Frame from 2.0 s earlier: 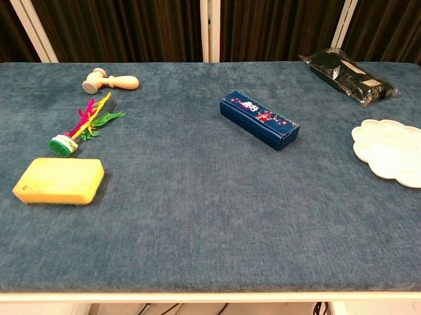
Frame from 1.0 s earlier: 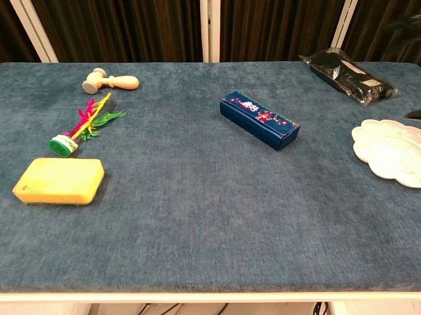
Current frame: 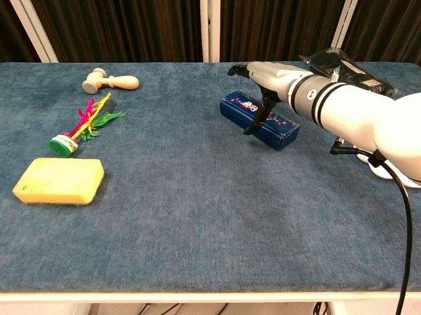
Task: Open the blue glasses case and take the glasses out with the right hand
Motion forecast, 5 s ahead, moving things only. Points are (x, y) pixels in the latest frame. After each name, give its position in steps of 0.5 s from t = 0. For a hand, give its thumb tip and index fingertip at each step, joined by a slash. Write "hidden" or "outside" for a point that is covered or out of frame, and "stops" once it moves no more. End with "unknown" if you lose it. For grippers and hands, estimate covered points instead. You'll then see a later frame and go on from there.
blue glasses case: (260, 121) (261, 120) (261, 120) (261, 122) (263, 127) (264, 129) (267, 131) (273, 134) (278, 137) (278, 137) (275, 134)
right robot hand: (245, 133)/(228, 73) (301, 140)/(278, 85) (279, 135)/(255, 91) (266, 137)/(243, 99) (272, 134)/(255, 108) (273, 131)/(260, 113) (275, 131)/(263, 115) (281, 132)/(268, 119) (285, 133)/(274, 121) (283, 131)/(272, 119) (279, 109)/(263, 107)

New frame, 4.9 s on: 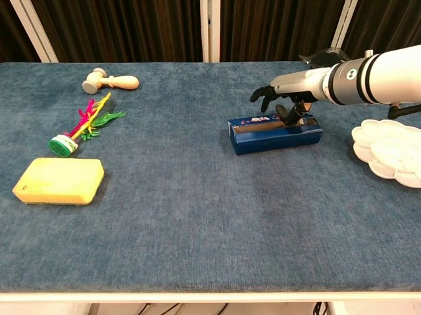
blue glasses case: (275, 134) (275, 134) (275, 134) (272, 128) (271, 127) (271, 127) (279, 127) (285, 127) (286, 127) (274, 129) (258, 134)
wire-rimmed glasses: hidden hidden hidden (277, 133) (277, 133) (277, 133) (290, 130) (298, 128) (299, 127) (288, 129) (273, 130)
right robot hand: (278, 107)/(262, 111) (283, 116)/(263, 92) (277, 122)/(258, 94) (271, 102)/(260, 76) (254, 110)/(239, 96) (234, 133)/(218, 126) (267, 147)/(257, 143) (338, 109)/(318, 108) (363, 104)/(343, 111) (326, 95)/(309, 102) (265, 96)/(250, 106)

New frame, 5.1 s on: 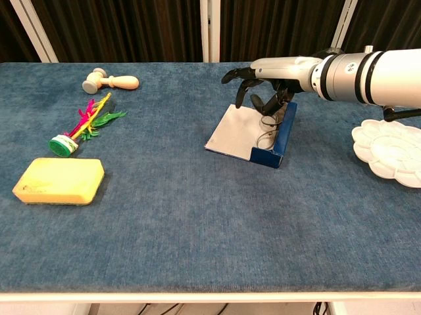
blue glasses case: (255, 135) (255, 135) (258, 136) (273, 141) (285, 147) (281, 151) (280, 154) stops
wire-rimmed glasses: (270, 131) (270, 131) (273, 131) (282, 131) (286, 131) (277, 134) (270, 137) stops
right robot hand: (253, 96)/(237, 108) (251, 149)/(232, 116) (276, 175)/(260, 147) (318, 172)/(302, 143) (315, 145)/(302, 125) (279, 124)/(268, 118) (268, 118)/(256, 110) (272, 126)/(262, 112) (272, 129)/(264, 117) stops

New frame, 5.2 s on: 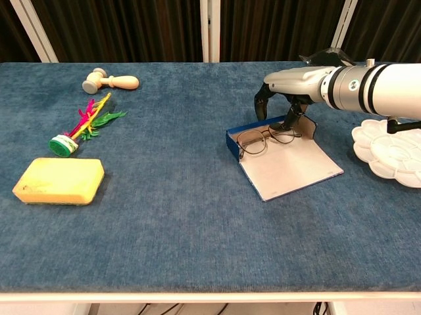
blue glasses case: (280, 155) (268, 128) (259, 114) (259, 116) (259, 120) stops
wire-rimmed glasses: (267, 138) (256, 112) (253, 104) (261, 138) (262, 147) (262, 147) (262, 147) (262, 147) (257, 149) (232, 153) (204, 179)
right robot hand: (270, 127)/(263, 119) (260, 101)/(256, 93) (254, 85)/(253, 75) (255, 90)/(254, 78) (255, 105)/(246, 83) (256, 126)/(245, 109) (258, 139)/(250, 132) (258, 143)/(254, 138) (255, 144)/(253, 141) (236, 147)/(225, 136) (220, 167)/(170, 123)

